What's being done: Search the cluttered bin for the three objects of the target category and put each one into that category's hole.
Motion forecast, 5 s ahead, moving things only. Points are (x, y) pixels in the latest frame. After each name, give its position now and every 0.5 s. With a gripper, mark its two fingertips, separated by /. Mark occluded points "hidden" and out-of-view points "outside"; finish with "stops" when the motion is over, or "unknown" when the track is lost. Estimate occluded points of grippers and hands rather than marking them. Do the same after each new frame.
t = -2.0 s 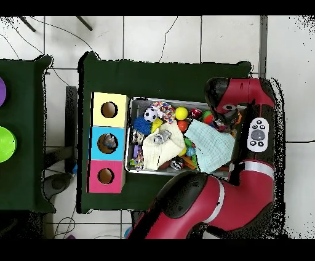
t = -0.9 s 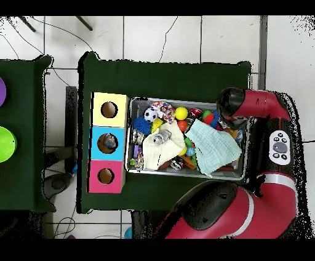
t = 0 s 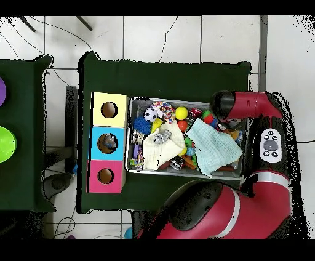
gripper: (228, 130)/(235, 125) (229, 130)/(236, 124) (230, 130)/(236, 125) (234, 126)/(234, 126) (234, 126)/(234, 126) (231, 130)/(231, 130) (223, 132)/(223, 132) (216, 127)/(216, 127) (220, 126)/(220, 126) (228, 127)/(228, 127) (230, 132)/(230, 132)

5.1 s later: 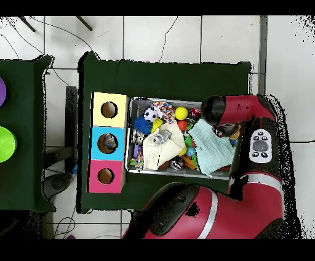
gripper: (230, 132)/(230, 132) (230, 132)/(230, 132) (231, 132)/(231, 132) (233, 133)/(233, 133) (234, 135)/(236, 132) (231, 137)/(238, 130) (232, 138)/(239, 131) (234, 144)/(241, 137) (236, 147)/(243, 141) (236, 144)/(244, 139) (235, 144)/(243, 139)

